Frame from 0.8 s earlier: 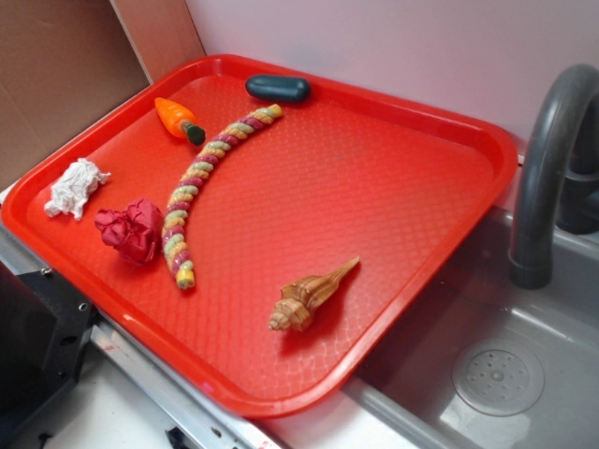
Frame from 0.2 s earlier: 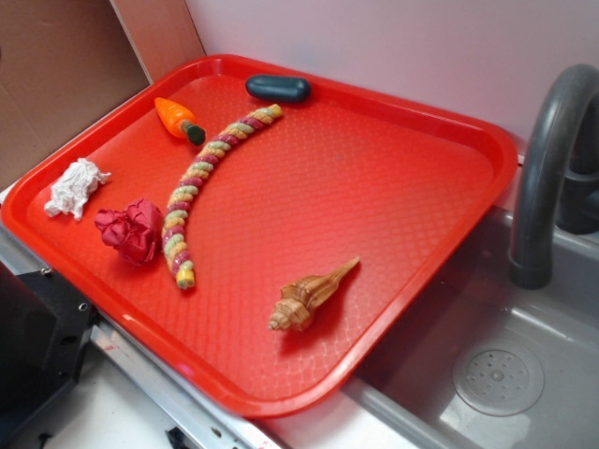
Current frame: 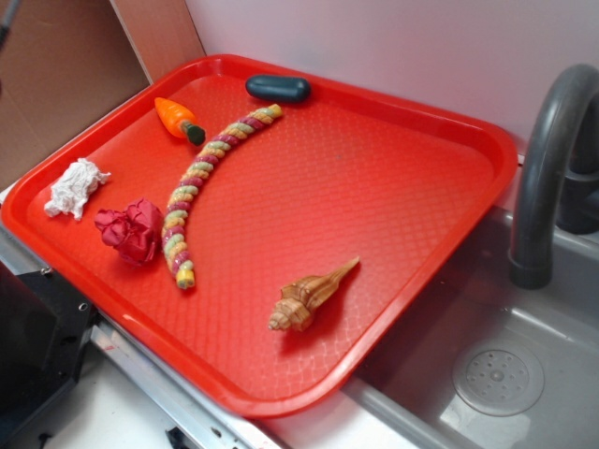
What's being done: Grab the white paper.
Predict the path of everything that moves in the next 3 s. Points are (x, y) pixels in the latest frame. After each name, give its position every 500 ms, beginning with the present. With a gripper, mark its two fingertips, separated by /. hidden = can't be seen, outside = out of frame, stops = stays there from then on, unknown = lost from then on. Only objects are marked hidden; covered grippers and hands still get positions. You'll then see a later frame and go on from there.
crumpled white paper: (75, 188) (75, 188) (75, 188) (75, 188) (75, 188) (71, 185) (61, 152)
robot's right gripper: outside outside/(10, 129) (19, 125)/(62, 147) (41, 158)/(77, 181) (58, 174)/(92, 198) (67, 179)/(94, 198) (71, 143)/(84, 157)

